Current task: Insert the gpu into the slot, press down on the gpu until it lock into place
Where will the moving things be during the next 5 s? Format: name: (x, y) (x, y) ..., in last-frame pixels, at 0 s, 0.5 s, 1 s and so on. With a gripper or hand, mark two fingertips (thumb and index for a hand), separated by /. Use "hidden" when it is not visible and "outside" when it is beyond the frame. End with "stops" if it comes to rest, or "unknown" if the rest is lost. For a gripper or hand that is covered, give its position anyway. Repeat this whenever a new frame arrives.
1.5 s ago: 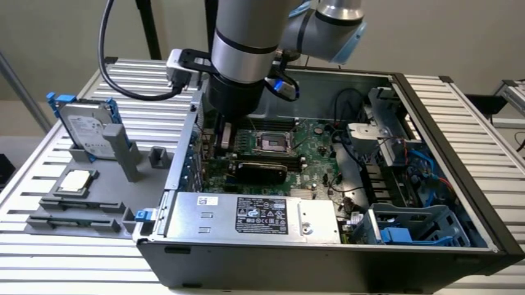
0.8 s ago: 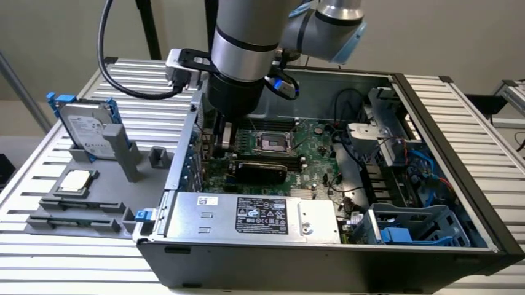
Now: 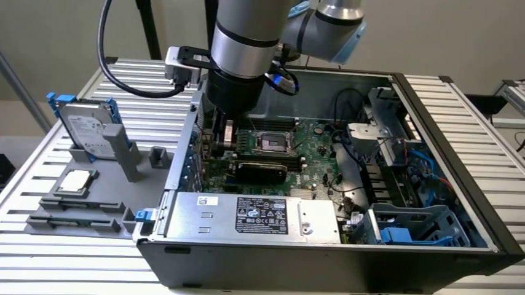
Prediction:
gripper: (217, 152)/(217, 152) (217, 152)/(217, 152) (216, 152)/(216, 152) (212, 151)/(212, 151) (209, 151)/(209, 151) (208, 150)/(208, 151) (208, 149)/(208, 150) (207, 149)/(207, 150) stops

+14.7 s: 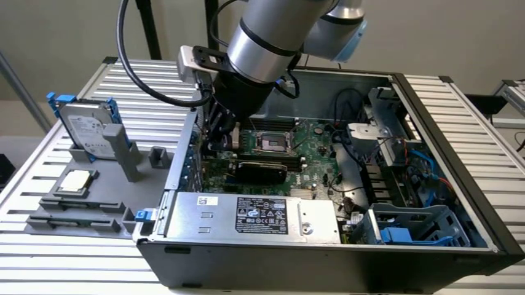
small graphics card with bracket: (224, 140) (223, 139) (222, 138) (221, 138) (220, 137) (220, 137) (220, 137) (221, 137) (231, 137) (240, 137) (245, 136)
gripper: (208, 151)/(208, 151) (206, 150)/(206, 150) (206, 149)/(206, 149) (205, 148)/(205, 148) (204, 148)/(204, 148) (204, 148)/(204, 148) (204, 149)/(204, 149) (205, 148)/(205, 149) (213, 148)/(214, 148) (221, 148)/(221, 148) (226, 147)/(226, 147)

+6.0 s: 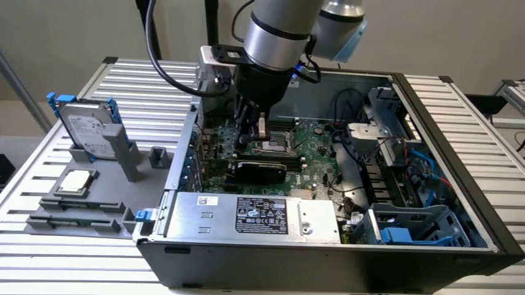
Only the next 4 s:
small graphics card with bracket: (252, 134) (254, 130) (255, 125) (256, 117) stops
hand on the left: outside outside outside outside outside (408, 130)/(381, 100) (315, 139)/(293, 127) (283, 147)/(267, 142) (292, 153)/(280, 150)
gripper: (239, 145)/(239, 145) (242, 143)/(243, 143) (244, 139)/(244, 139) (245, 132)/(245, 133) stops

